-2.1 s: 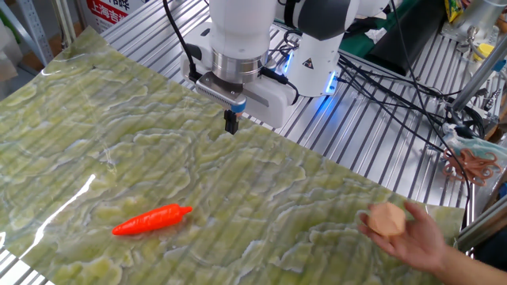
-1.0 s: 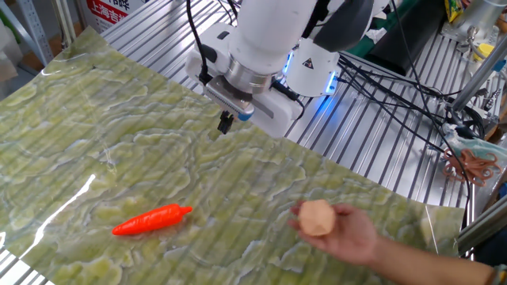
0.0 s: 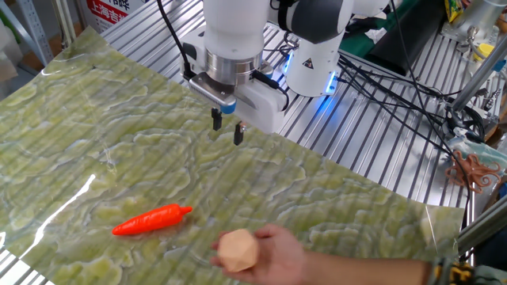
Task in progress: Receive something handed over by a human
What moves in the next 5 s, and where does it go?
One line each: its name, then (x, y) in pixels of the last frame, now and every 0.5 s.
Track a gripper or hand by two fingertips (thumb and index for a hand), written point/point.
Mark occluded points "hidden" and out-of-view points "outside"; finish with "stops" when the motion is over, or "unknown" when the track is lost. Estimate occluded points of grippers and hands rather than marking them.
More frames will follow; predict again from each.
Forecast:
peach faceted ball: (238, 250) (234, 227) (253, 193) (273, 160) (277, 145) (261, 162) (245, 183) (242, 188) hidden hidden (257, 203)
human hand: (254, 234)/(221, 234) (253, 213)/(219, 214) (271, 184)/(239, 180) (291, 154)/(261, 148) (296, 141)/(266, 136) (282, 155)/(250, 152) (267, 173)/(233, 172) (265, 180)/(230, 180) (264, 190)/(230, 190) (262, 200)/(230, 201) (273, 192)/(241, 192)
gripper: (224, 131)/(224, 131) (224, 131)/(224, 131) (213, 125)/(245, 147) (228, 131)/(255, 155) (234, 132)/(257, 159) (233, 136)/(257, 164) (230, 158)/(255, 188) (234, 176)/(258, 206) (227, 201)/(251, 230) stops

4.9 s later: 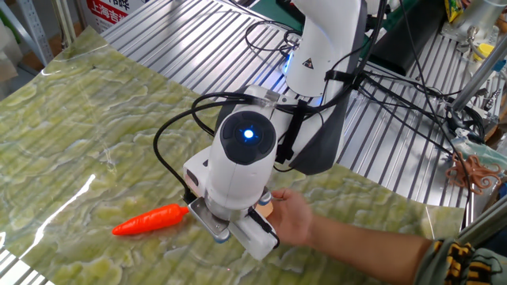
peach faceted ball: (256, 204) (261, 198) (259, 195) (255, 194) (252, 193) (249, 191) (246, 190) (248, 185) hidden hidden hidden
human hand: (272, 194)/(240, 193) (278, 186)/(246, 187) (276, 186)/(243, 185) (273, 186)/(240, 184) (271, 183)/(237, 182) (268, 181)/(234, 181) (266, 179)/(231, 179) (268, 174)/(232, 175) (272, 182)/(238, 183) (275, 190)/(241, 191) (279, 196)/(245, 196)
gripper: (227, 201)/(251, 230) (227, 201)/(251, 230) (225, 223)/(225, 223) (243, 191)/(243, 191) (247, 183)/(247, 183) (247, 183)/(247, 183) (247, 183)/(247, 183) (247, 153)/(276, 182) (234, 189)/(262, 218) (218, 220)/(246, 251) (227, 220)/(256, 251)

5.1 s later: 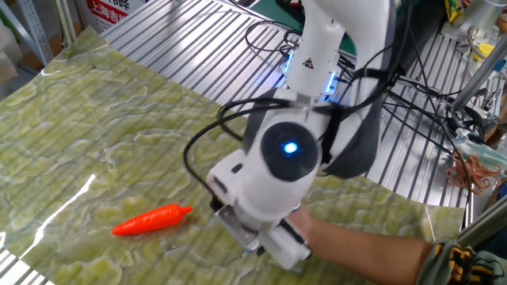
human hand: (280, 197)/(246, 197) (283, 196)/(249, 196) (283, 196)/(248, 196) (286, 195)/(250, 194) (288, 195)/(253, 195) (288, 197)/(252, 196) (288, 197)/(252, 196) (295, 197)/(259, 200) (311, 198)/(274, 208) outside outside
gripper: (230, 215)/(259, 246) (230, 196)/(257, 228) (237, 193)/(262, 225) (256, 184)/(281, 215) (251, 191)/(277, 222) (251, 191)/(277, 222) (251, 191)/(277, 222) (258, 196)/(270, 211) (255, 186)/(268, 201) (239, 174)/(253, 191) (220, 176)/(236, 190)

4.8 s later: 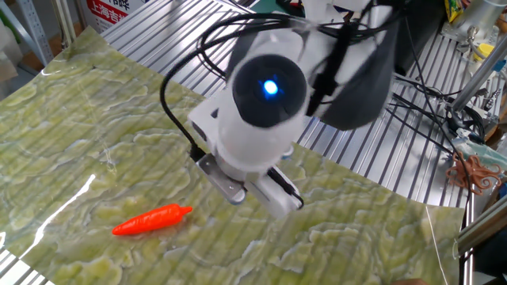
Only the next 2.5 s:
peach faceted ball: hidden hidden (212, 194) (210, 199) (204, 205) (202, 205)
gripper: (230, 173)/(244, 189) (215, 178)/(232, 191) (204, 187)/(222, 197) (200, 199)/(218, 209) (195, 204)/(213, 214) (193, 204)/(211, 214)

